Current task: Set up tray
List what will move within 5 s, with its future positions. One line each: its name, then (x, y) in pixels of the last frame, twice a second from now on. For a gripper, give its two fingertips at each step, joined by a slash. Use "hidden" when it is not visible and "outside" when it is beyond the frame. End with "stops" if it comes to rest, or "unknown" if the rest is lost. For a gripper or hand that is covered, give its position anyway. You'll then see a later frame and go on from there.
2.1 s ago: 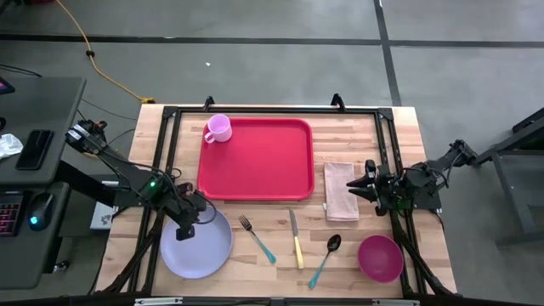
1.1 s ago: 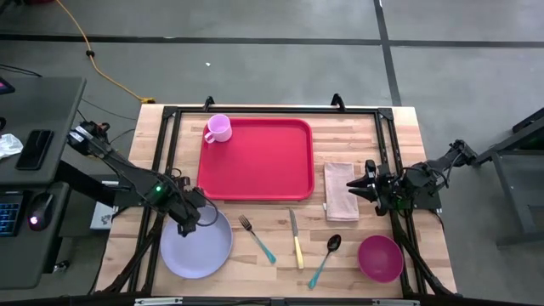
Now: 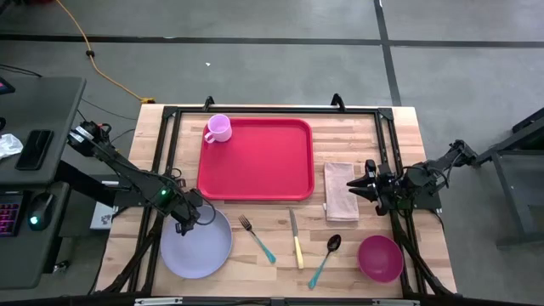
lavender plate: (196, 242) (197, 243) (198, 244) (203, 243) (203, 240) (222, 222) (244, 199) (254, 179) (257, 162) (262, 157) (262, 161)
robot's left gripper: (190, 205)/(191, 211) (190, 209)/(190, 210) (188, 212)/(188, 212) (187, 213)/(187, 213) (182, 212)/(183, 212) (193, 200)/(193, 200) (213, 192)/(213, 192) (227, 173)/(227, 173) (226, 161)/(226, 161) (230, 156)/(230, 156) (232, 162)/(232, 162)
robot's right gripper: (349, 190)/(347, 186) (349, 190)/(347, 186) (349, 190)/(347, 186) (349, 190)/(347, 186) (349, 190)/(347, 186) (350, 196)/(348, 191) (352, 200)/(350, 195) (353, 203)/(350, 198) (353, 205)/(351, 200) stops

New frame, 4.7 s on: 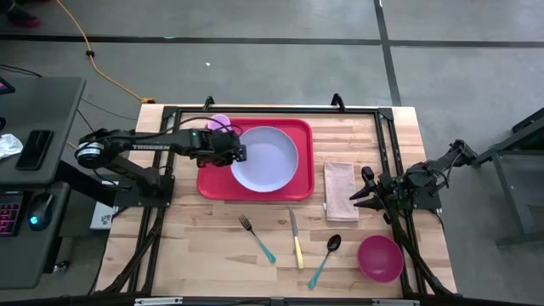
lavender plate: (264, 159) (260, 163) (257, 161) (254, 160) stops
robot's left gripper: (232, 160)/(232, 160) (229, 163)/(229, 163) (225, 159)/(225, 159) (223, 160)/(223, 160) (222, 160)/(222, 160) (220, 159)/(222, 159) (220, 158)/(223, 158) (220, 162)/(222, 162) (229, 155)/(232, 155) (245, 153)/(247, 154) (251, 165)/(252, 167)

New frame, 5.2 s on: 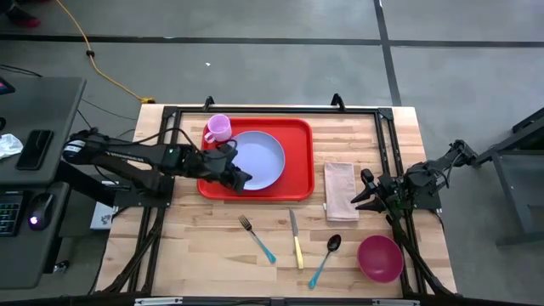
robot's left gripper: (250, 175)/(252, 177) (249, 178)/(251, 180) (237, 173)/(238, 175) (235, 181)/(235, 183) (228, 183)/(228, 185) (224, 182)/(224, 184) (222, 179)/(223, 181) (222, 180)/(222, 182) (222, 183)/(222, 185) stops
robot's right gripper: (356, 208)/(353, 204) (355, 206)/(352, 202) (352, 200)/(350, 196) (352, 200)/(350, 196) (352, 197)/(350, 192) (354, 193)/(352, 189) (359, 192)/(356, 187) (368, 207)/(366, 202) (378, 229)/(375, 225) (379, 237)/(377, 233) (378, 238)/(376, 234)

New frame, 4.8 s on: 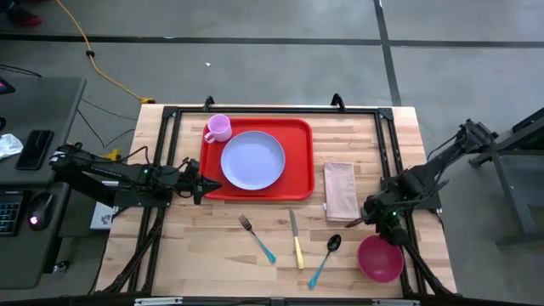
magenta bowl: (380, 258) (380, 258) (382, 260) (382, 260) (382, 259) (381, 256) (382, 254) (378, 253) (365, 239) (348, 221) (329, 205)
robot's right gripper: (380, 239)/(378, 235) (376, 241)/(374, 237) (374, 241)/(373, 237) (376, 243)/(375, 238) (378, 242)/(377, 237) (374, 238)/(373, 234) (375, 234)/(375, 234) (373, 237)/(373, 237) (358, 219)/(358, 219) (350, 204)/(350, 204) (334, 186)/(334, 186)

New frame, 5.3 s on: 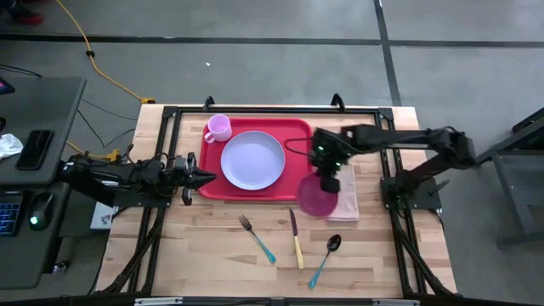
magenta bowl: (318, 195) (288, 168) (267, 157) (256, 154) (253, 152) (253, 156) stops
robot's right gripper: (314, 175)/(314, 175) (284, 150)/(284, 150) (264, 139)/(264, 139) (257, 139)/(257, 139) (256, 134)/(256, 134) (255, 141)/(255, 141) (255, 144)/(255, 144) (256, 145)/(256, 145) (256, 144)/(256, 144) (255, 145)/(255, 144) (256, 142)/(256, 140)

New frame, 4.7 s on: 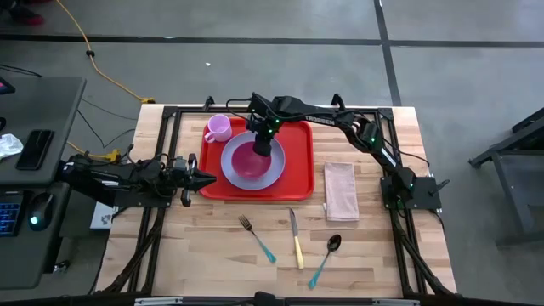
robot's right gripper: (255, 145)/(255, 143) (256, 142)/(256, 140) (254, 142)/(254, 140) (253, 140)/(253, 138) (250, 127)/(251, 125) (260, 121)/(261, 119) (269, 122)/(270, 120) (280, 117)/(281, 115) (288, 107)/(288, 105) (292, 94)/(293, 92) (300, 94)/(300, 92)

